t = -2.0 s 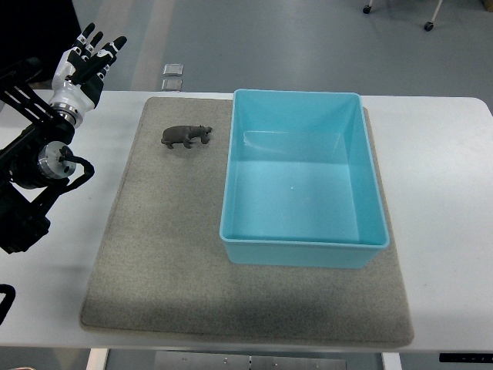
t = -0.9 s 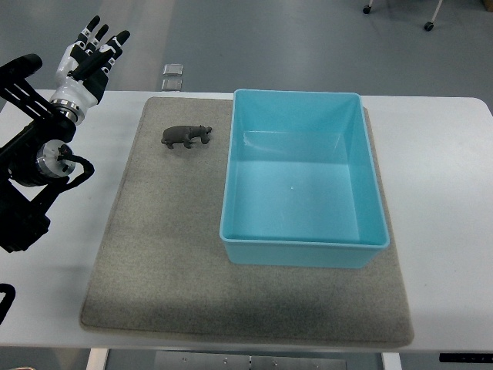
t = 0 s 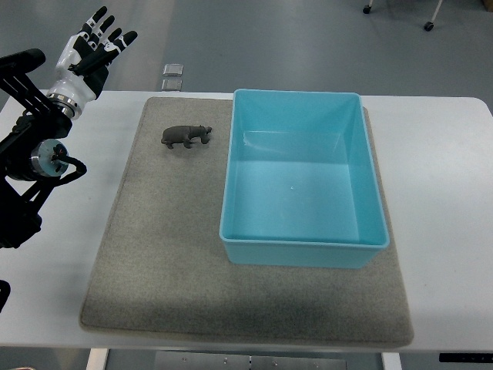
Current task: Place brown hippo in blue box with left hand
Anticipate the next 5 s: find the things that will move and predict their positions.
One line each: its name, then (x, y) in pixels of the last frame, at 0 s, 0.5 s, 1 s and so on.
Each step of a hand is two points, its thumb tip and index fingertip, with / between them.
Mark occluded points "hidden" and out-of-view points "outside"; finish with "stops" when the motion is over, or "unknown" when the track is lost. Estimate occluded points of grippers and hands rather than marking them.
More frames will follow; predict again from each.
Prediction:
brown toy hippo: (186, 136) (186, 136) (186, 136) (186, 136) (186, 136) (186, 136) (186, 136) (186, 136) (187, 135) (188, 127) (203, 109)
black and white robot hand: (136, 33)/(105, 8) (164, 47)/(135, 11) (196, 88)/(184, 28) (190, 111)/(194, 53) (184, 133)/(203, 78) (171, 144)/(189, 96) (175, 144)/(192, 100) (179, 145)/(195, 110) (181, 144)/(195, 118) (181, 136)/(192, 121) (192, 117)/(207, 101)

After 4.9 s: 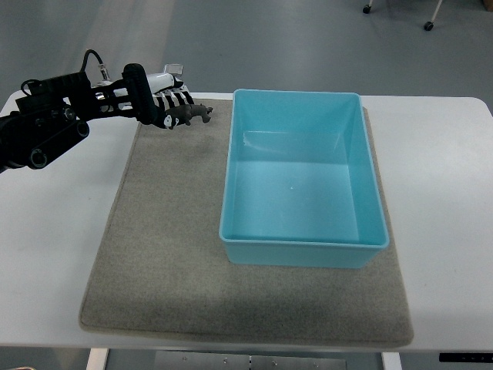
brown toy hippo: (188, 114) (242, 94) (299, 118) (302, 170) (297, 189) stops
black and white robot hand: (179, 123)/(192, 107) (226, 102)/(248, 85) (282, 124)/(309, 107) (288, 174)/(311, 163) (284, 191)/(307, 182) (286, 193)/(324, 160) (287, 124)/(298, 77) (267, 38)/(242, 0) (190, 22)/(156, 5) (171, 41)/(141, 28) (155, 55)/(129, 44)

